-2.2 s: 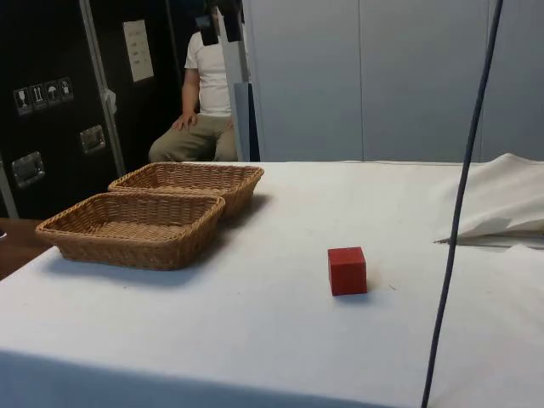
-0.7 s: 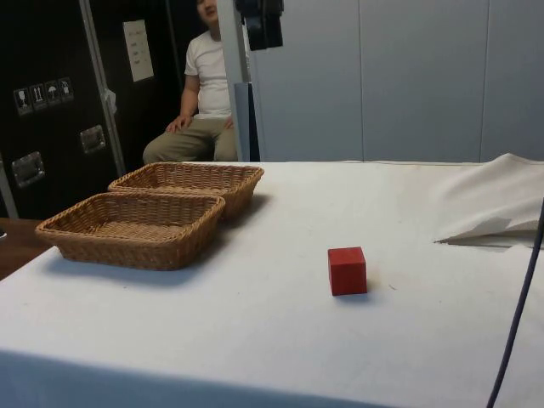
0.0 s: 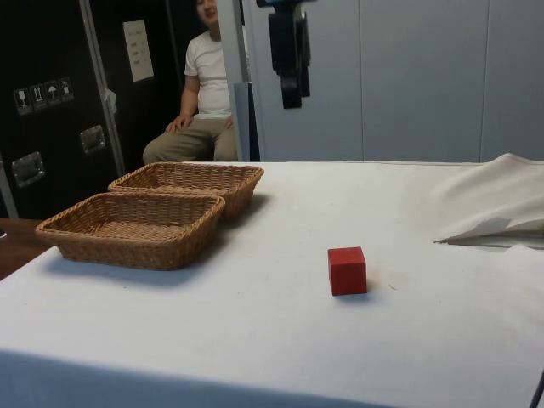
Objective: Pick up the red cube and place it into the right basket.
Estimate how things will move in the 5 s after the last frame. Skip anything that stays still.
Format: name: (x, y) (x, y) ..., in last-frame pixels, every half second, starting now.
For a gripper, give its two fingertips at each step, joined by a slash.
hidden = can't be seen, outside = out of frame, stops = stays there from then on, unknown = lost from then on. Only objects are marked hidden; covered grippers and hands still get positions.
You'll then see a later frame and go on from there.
red cube: (347, 271) (347, 271) (347, 271) (347, 271) (347, 271) (347, 271) (347, 271) (347, 271) (347, 271) (347, 270) (344, 260)
black robot gripper: (292, 107)/(302, 96) (312, 139)/(316, 125) (332, 171)/(331, 153) (339, 184)/(338, 165) (342, 207)/(341, 186) (337, 230)/(337, 206) (336, 250)/(336, 224) (338, 267)/(338, 240) (342, 282)/(341, 254) (343, 286)/(342, 261) (339, 276)/(339, 257)

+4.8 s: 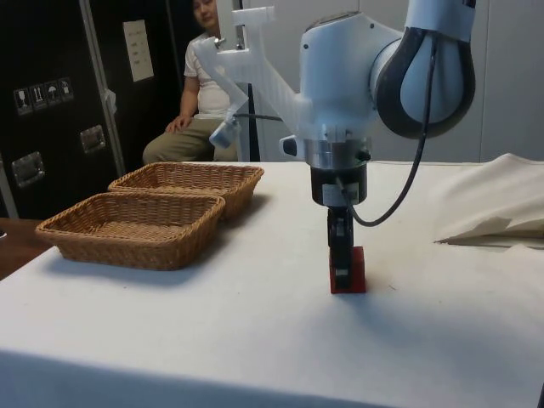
red cube: (347, 269) (339, 247) (331, 210) (323, 173) (309, 147) (296, 138) (282, 130) (274, 126) (274, 121) (260, 122) (244, 132)
black robot gripper: (343, 286)/(342, 266) (334, 262)/(334, 244) (326, 225)/(327, 209) (317, 188)/(319, 174) (302, 159)/(307, 148) (288, 149)/(294, 139) (274, 141)/(281, 132) (266, 135)/(274, 127) (267, 131)/(274, 123) (252, 132)/(261, 124) (236, 141)/(246, 134)

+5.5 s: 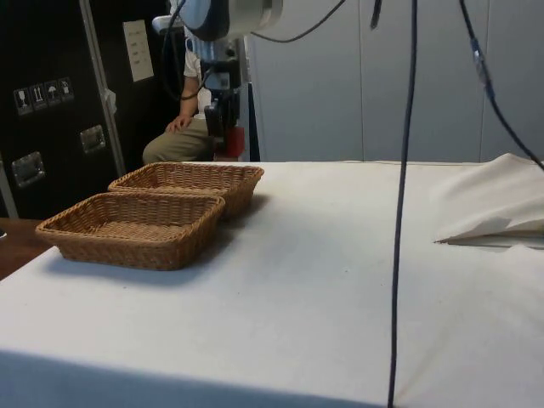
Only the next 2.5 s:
red cube: (229, 142) (212, 162) (200, 177) (192, 184) stops
black robot gripper: (220, 150)/(231, 143) (204, 171)/(216, 162) (191, 184)/(206, 173) (186, 183)/(206, 169) (182, 172)/(203, 159) (173, 158)/(195, 145)

